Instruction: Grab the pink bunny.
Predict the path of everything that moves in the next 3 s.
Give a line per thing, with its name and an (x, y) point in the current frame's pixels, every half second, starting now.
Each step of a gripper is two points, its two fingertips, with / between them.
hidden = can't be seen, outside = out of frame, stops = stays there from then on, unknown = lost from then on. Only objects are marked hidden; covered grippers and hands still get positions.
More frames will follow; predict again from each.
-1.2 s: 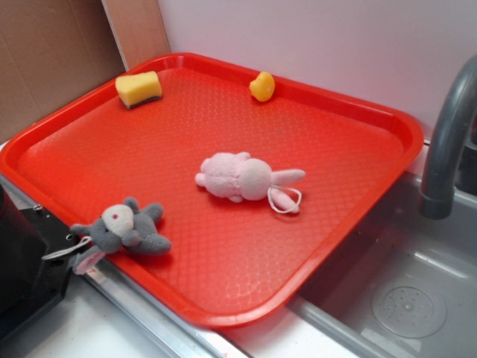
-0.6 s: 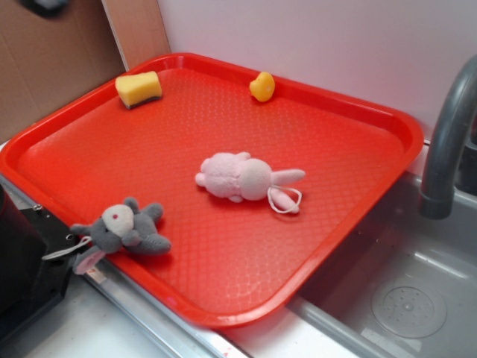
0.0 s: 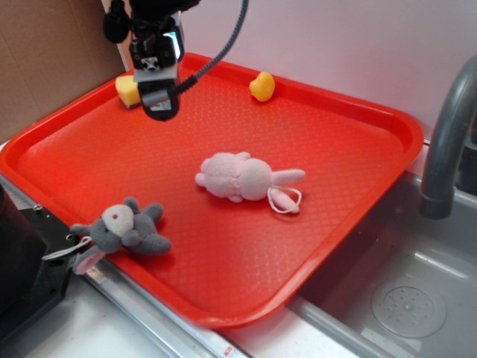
pink plush bunny: (246, 180) (246, 180) (246, 180) (248, 183) (244, 185) (153, 92) (98, 36)
robot's right gripper: (182, 67)/(179, 109) (185, 67)/(182, 109) (247, 116)/(240, 162) (262, 168)/(250, 209) (259, 180)/(252, 211) (168, 88)/(177, 103) (76, 14)/(104, 23)

